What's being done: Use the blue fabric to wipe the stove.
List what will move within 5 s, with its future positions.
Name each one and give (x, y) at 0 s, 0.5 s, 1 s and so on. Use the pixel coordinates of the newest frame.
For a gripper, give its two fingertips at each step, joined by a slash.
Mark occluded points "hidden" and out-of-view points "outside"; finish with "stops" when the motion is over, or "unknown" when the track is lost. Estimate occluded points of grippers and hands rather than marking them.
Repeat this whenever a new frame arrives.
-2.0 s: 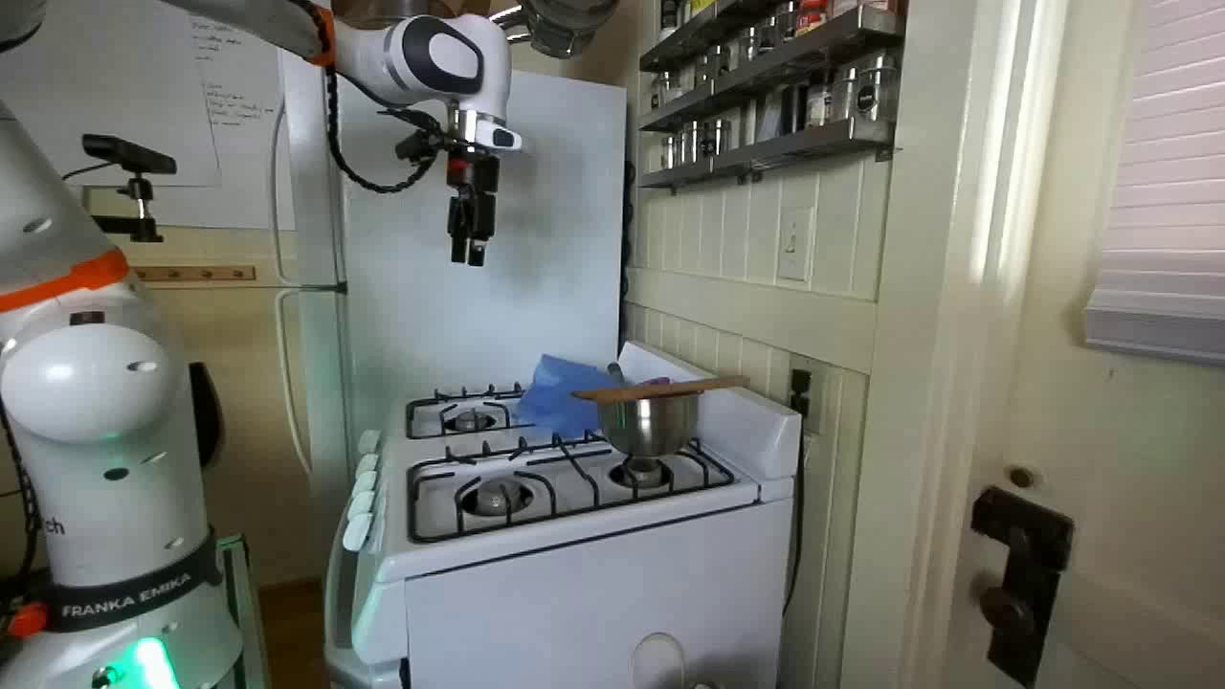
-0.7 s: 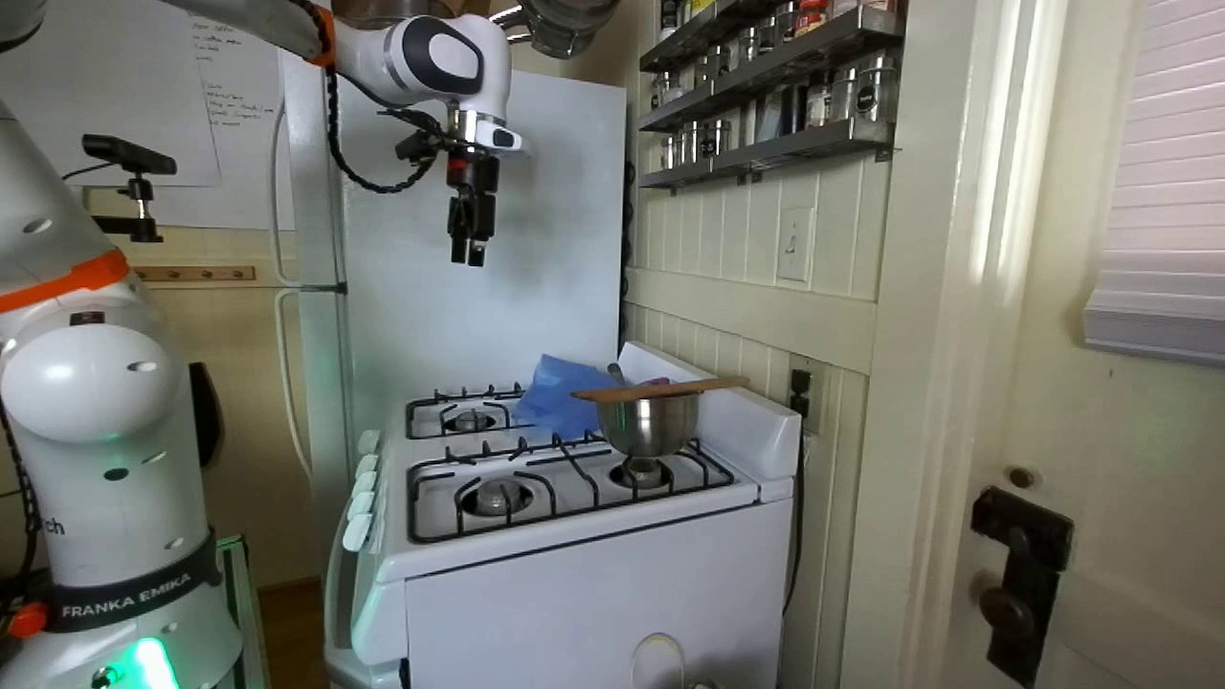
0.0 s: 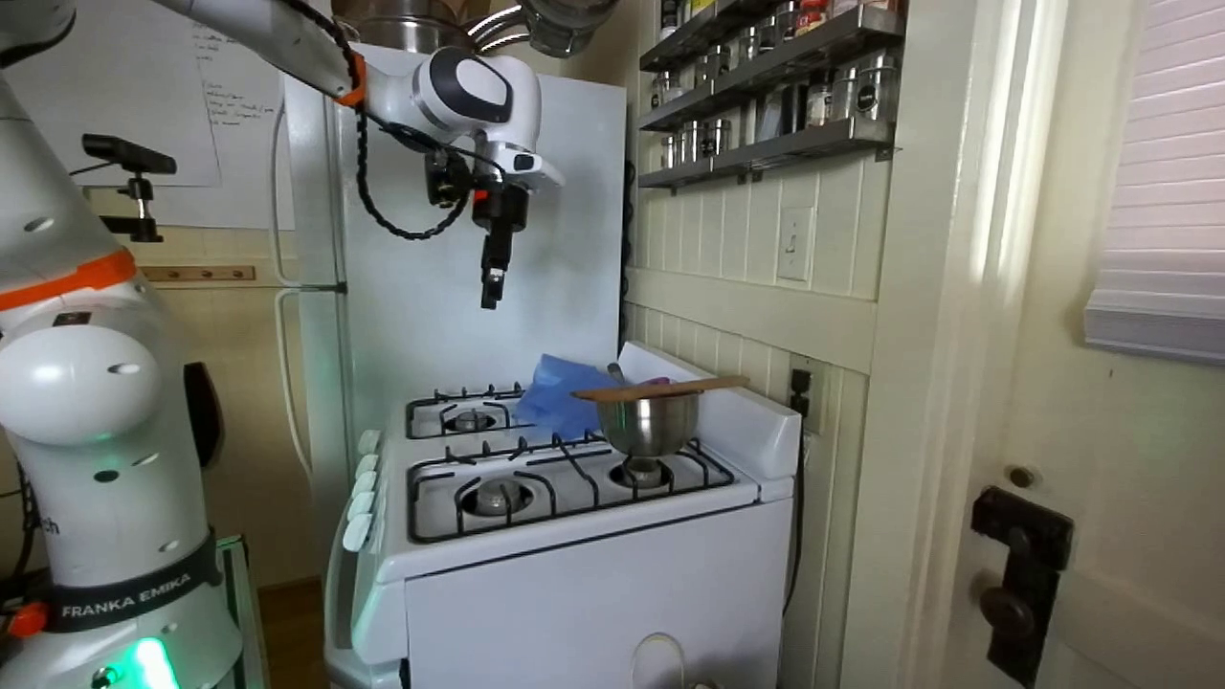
gripper: (495, 301)/(490, 310) (500, 307)/(498, 311) (533, 279)/(535, 290) (534, 281)/(537, 292) (533, 325)/(535, 330) (541, 347)/(537, 353) (559, 345)/(553, 345) (574, 349)/(564, 338) (582, 354)/(572, 343) (587, 371)/(572, 361) (583, 381)/(569, 376)

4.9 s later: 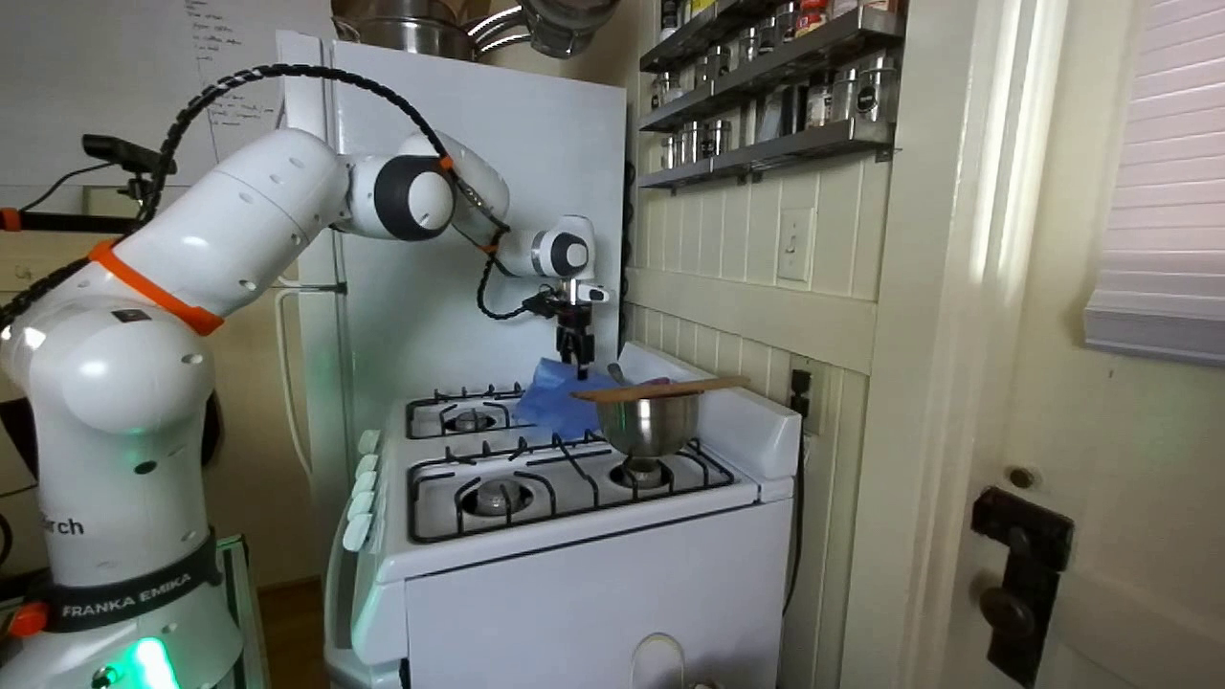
blue cloth: (567, 398) (571, 396) (576, 394) (623, 364) (636, 371) (638, 376) (640, 381) (657, 388) (678, 395) (687, 400) (683, 407)
gripper: (584, 378)/(568, 371) (584, 382)/(578, 380) (595, 365)/(595, 365) (631, 318)/(630, 318) (646, 329)/(646, 328) (658, 332)/(657, 332) (666, 360)/(666, 360) (680, 365)/(680, 364) (712, 376)/(712, 376) (715, 390)/(716, 390) (702, 398)/(702, 398)

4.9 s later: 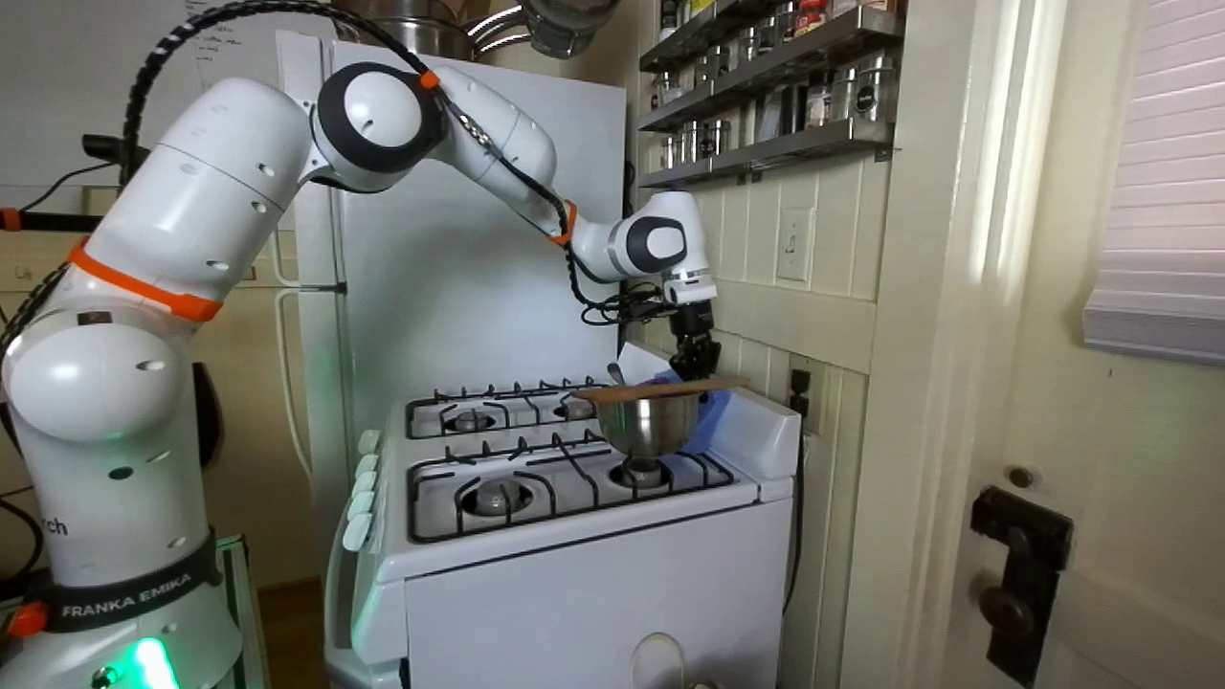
blue cloth: (685, 410) (669, 394) (652, 378) (636, 371) (630, 374) (638, 378) (654, 381) (653, 379) (649, 377) stops
gripper: (704, 401)/(705, 401) (685, 361)/(686, 361) (651, 342)/(651, 342) (620, 344)/(620, 343) (600, 362)/(600, 361) (625, 372)/(624, 372) (652, 373)/(652, 373) (654, 371)/(654, 371) (643, 362)/(642, 362) (644, 346)/(643, 346) (628, 353)/(627, 353)

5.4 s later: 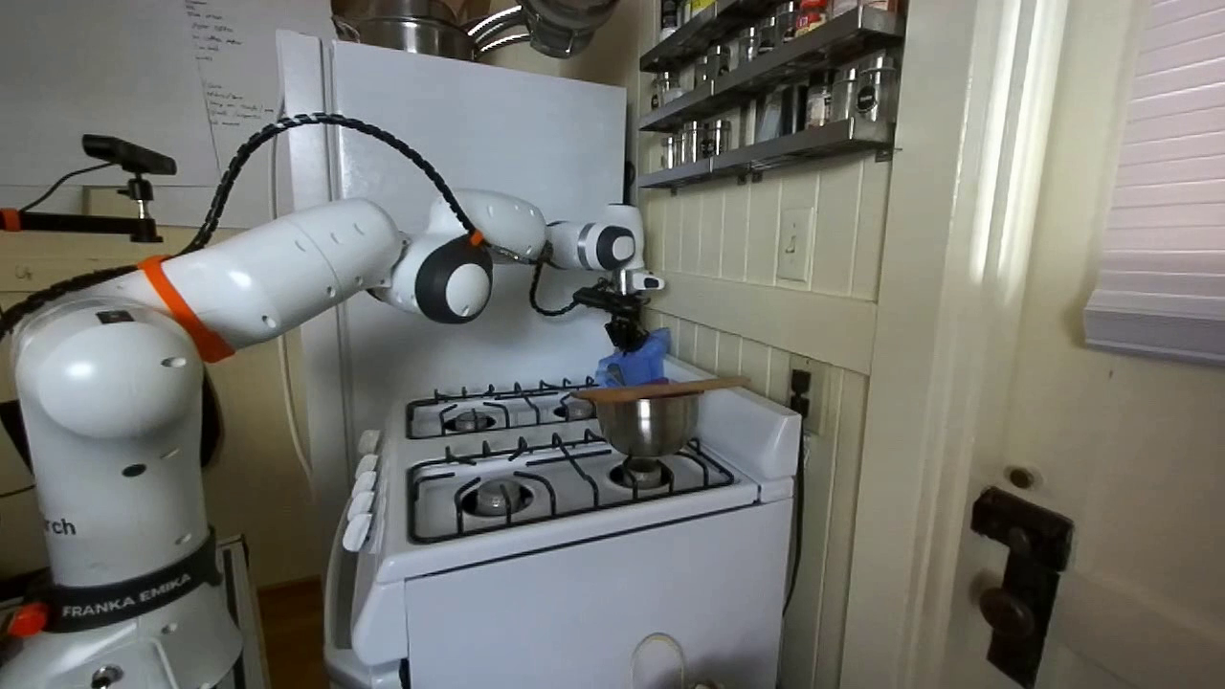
blue cloth: (636, 375) (643, 378) (658, 384) (665, 386) (657, 380) (624, 361) (577, 364) (530, 369) (508, 374) stops
gripper: (630, 366)/(629, 366) (648, 369)/(648, 369) (658, 379)/(658, 379) (679, 390)/(679, 390) (662, 371)/(662, 371) (619, 333)/(619, 333) (588, 310)/(588, 310) (515, 319)/(515, 319) (510, 334)/(518, 334) (541, 320)/(555, 316) (517, 327)/(520, 327)

